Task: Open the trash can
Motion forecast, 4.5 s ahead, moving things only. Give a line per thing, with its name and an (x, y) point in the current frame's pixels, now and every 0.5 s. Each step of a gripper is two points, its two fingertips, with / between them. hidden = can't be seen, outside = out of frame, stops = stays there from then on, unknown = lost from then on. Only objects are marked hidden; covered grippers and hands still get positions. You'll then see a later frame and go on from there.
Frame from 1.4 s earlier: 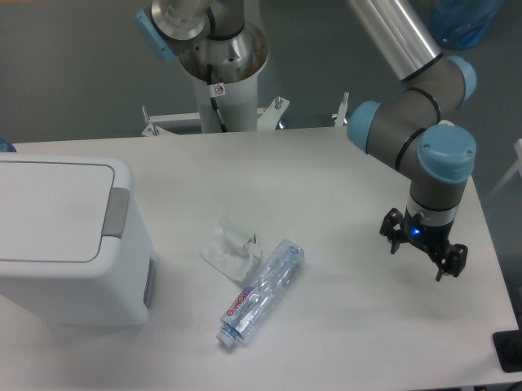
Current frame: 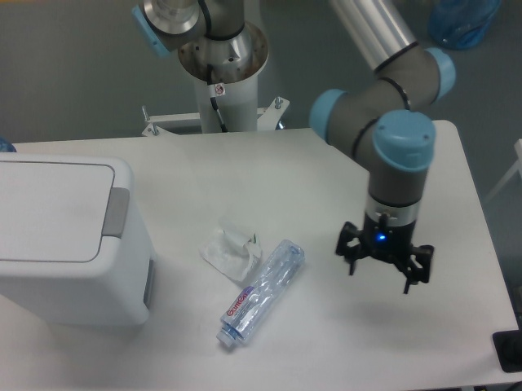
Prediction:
gripper: (411, 286)/(360, 269) (361, 291)/(304, 282) (287, 280)/(224, 269) (206, 241)/(143, 224) (185, 238)/(126, 220) (183, 240)/(126, 222) (183, 241)/(125, 223) (266, 277)/(205, 264) (387, 280)/(331, 271) (414, 274)/(363, 256)

